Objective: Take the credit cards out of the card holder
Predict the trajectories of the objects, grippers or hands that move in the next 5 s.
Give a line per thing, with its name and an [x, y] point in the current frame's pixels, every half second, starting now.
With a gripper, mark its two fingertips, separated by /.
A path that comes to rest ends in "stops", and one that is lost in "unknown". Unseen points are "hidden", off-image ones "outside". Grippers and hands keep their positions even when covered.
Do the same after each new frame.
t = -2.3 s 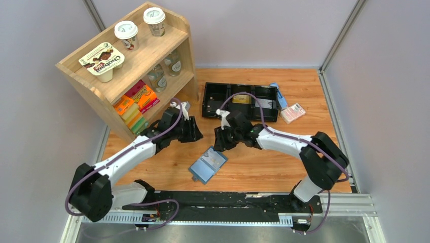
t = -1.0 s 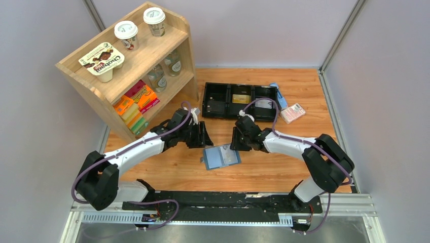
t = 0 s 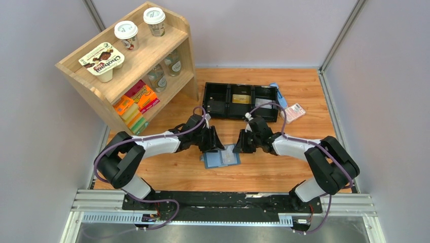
blue card holder: [222, 156] [222, 156] [221, 156] [221, 156] [220, 155] [219, 154] [217, 157] [214, 157] [207, 156] stops
silver credit card: [229, 155] [229, 155] [228, 155] [228, 154] [226, 154] [223, 154] [216, 156] [209, 154] [206, 145] [212, 145] [216, 141]
robot's left gripper: [218, 150]/[224, 148] [217, 154]/[223, 152] [221, 153]/[225, 151] [222, 152]/[224, 151] [224, 149]/[224, 149] [218, 149]/[218, 149] [212, 153]/[212, 153] [204, 153]/[204, 153] [202, 141]/[202, 141] [211, 142]/[211, 142] [211, 139]/[211, 139]
robot's right gripper: [233, 151]/[235, 151] [232, 151]/[233, 151] [232, 151]/[233, 151] [232, 151]/[233, 151] [232, 151]/[233, 151] [231, 151]/[232, 151] [231, 152]/[232, 152] [232, 149]/[235, 149] [226, 136]/[233, 133] [221, 142]/[225, 135] [220, 142]/[220, 142]

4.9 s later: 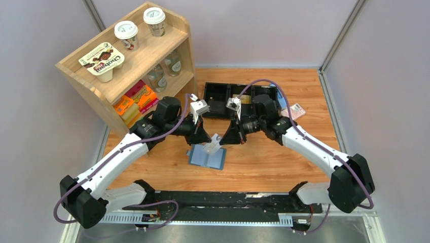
silver credit card: [213, 144] [240, 116] [270, 98] [267, 101] [266, 103] stops
robot's left gripper: [211, 140]/[211, 140] [183, 123]/[197, 131] [165, 124]/[183, 129] [166, 123]/[183, 128] [174, 126]/[191, 133] [184, 141]/[200, 145] [189, 149]/[201, 152] [195, 151]/[205, 153] [199, 152]/[208, 152] stops
robot's right gripper: [220, 142]/[220, 142] [246, 117]/[246, 117] [273, 99]/[273, 99] [262, 100]/[265, 102] [264, 96]/[278, 100] [219, 145]/[229, 144] [212, 159]/[219, 158] [222, 149]/[229, 147] [219, 149]/[227, 147] [218, 148]/[223, 147] [211, 150]/[215, 149]

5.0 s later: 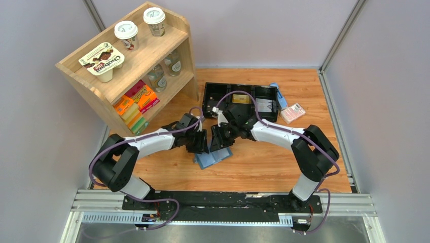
robot's left gripper: [202, 152]/[209, 153] [199, 154]/[205, 153] [199, 154]/[204, 154] [197, 156]/[199, 156] [198, 156]/[199, 156] [197, 156]/[199, 156] [192, 150]/[195, 149] [197, 156]/[200, 156] stops
robot's right gripper: [211, 150]/[215, 149] [210, 151]/[217, 149] [215, 146]/[226, 142] [213, 149]/[224, 145] [209, 152]/[218, 148] [199, 159]/[206, 156] [204, 150]/[214, 146] [213, 148]/[224, 144] stops

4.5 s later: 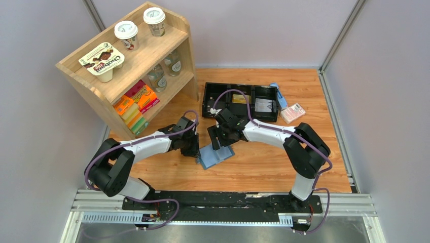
robot's right gripper: [214, 148]/[226, 143] [214, 149]/[226, 144] [213, 151]/[222, 147] [206, 156]/[213, 153] [200, 157]/[207, 151] [211, 147]/[226, 139] [213, 150]/[225, 143] stops

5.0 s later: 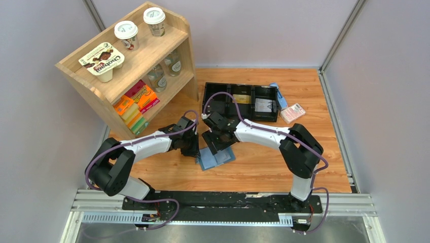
robot's left gripper: [198, 156]/[200, 156] [198, 156]/[200, 156] [198, 156]/[200, 156] [198, 156]/[200, 156] [198, 156]/[200, 156] [198, 156]/[200, 156] [198, 156]/[200, 156] [198, 156]/[200, 156] [193, 152]/[194, 152] [200, 144]/[203, 144] [213, 150]/[215, 149]
robot's right gripper: [213, 153]/[224, 146] [210, 153]/[220, 147] [210, 152]/[220, 146] [213, 148]/[228, 141] [213, 152]/[227, 144] [214, 153]/[225, 146] [208, 155]/[218, 149] [201, 156]/[210, 151] [199, 158]/[208, 155] [219, 139]/[226, 138] [228, 147]/[230, 147]

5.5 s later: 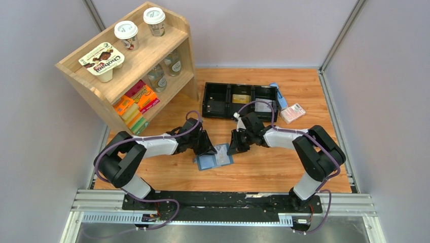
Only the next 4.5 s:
blue card holder: [214, 156] [214, 156] [214, 154] [214, 152] [211, 153] [210, 156] [210, 158] [205, 158] stops
silver credit card: [222, 155] [221, 155] [221, 154] [221, 153] [216, 153] [211, 155] [204, 158] [199, 148] [206, 142] [209, 141]
robot's left gripper: [214, 153]/[216, 152] [215, 153]/[217, 152] [217, 150]/[218, 149] [220, 148]/[220, 148] [213, 148]/[213, 148] [207, 151]/[207, 151] [199, 154]/[199, 154] [197, 145]/[197, 145] [205, 138]/[205, 138] [205, 133]/[206, 134]
robot's right gripper: [227, 153]/[228, 153] [227, 154]/[228, 154] [226, 154]/[227, 154] [225, 154]/[226, 154] [225, 154]/[226, 154] [224, 154]/[225, 154] [222, 151]/[225, 151] [215, 139]/[223, 137] [213, 139]/[218, 131] [215, 134]/[215, 134]

